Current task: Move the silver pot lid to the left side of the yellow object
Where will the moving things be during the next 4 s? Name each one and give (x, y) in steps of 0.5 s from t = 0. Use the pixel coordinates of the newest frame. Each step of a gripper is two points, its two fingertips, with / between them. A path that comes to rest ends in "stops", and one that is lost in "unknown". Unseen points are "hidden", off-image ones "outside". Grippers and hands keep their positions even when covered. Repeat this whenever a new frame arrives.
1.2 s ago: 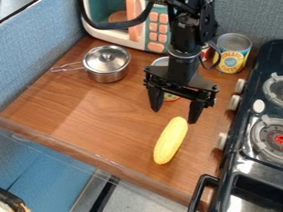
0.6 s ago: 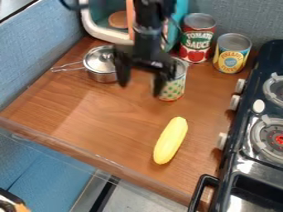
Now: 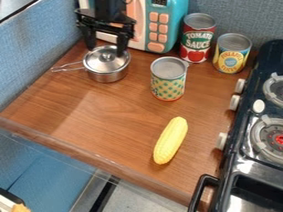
silver pot lid: (107, 59) (107, 59) (107, 59) (107, 59) (108, 57) (112, 66) (131, 112) (136, 136) (135, 141)
yellow corn cob: (171, 140) (171, 140) (171, 140) (171, 140) (171, 140) (172, 141) (176, 144) stops
black robot gripper: (91, 50)/(120, 56) (90, 46)/(115, 52) (95, 55)/(116, 59) (99, 58)/(115, 61) (102, 57)/(114, 59) (108, 66)/(116, 67) (126, 113)/(135, 115) (130, 131)/(143, 135) (127, 131)/(145, 137)

